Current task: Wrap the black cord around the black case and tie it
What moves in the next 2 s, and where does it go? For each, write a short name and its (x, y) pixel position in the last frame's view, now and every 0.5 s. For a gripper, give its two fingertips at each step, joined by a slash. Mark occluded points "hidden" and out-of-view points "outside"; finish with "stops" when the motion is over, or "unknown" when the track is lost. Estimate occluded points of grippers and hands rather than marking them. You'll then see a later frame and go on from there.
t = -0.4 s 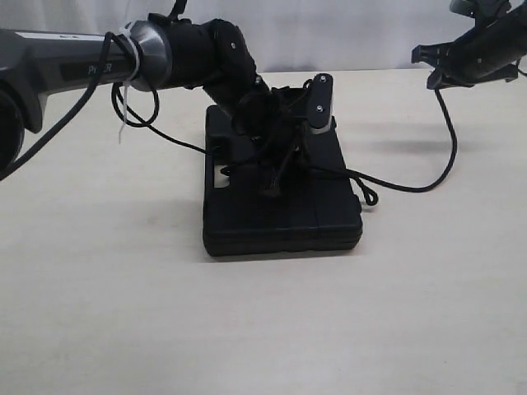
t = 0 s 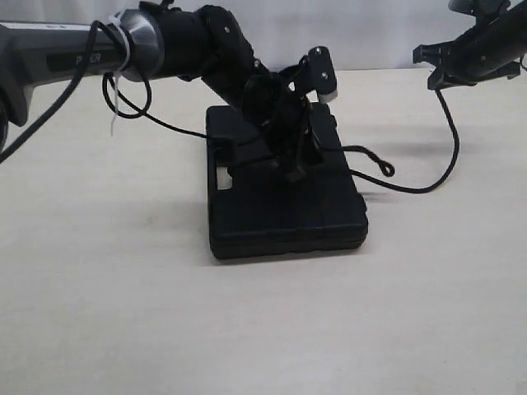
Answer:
black cord: (369, 178) (357, 170) stops
robot's left gripper: (321, 151)/(322, 158) (280, 105)/(284, 108) (289, 93)/(293, 96) (304, 114)/(307, 119) (297, 130)/(299, 136)
robot's right gripper: (430, 86)/(432, 87) (381, 61)/(382, 61) (311, 118)/(312, 118) (310, 95)/(311, 95) (310, 88)/(311, 87)

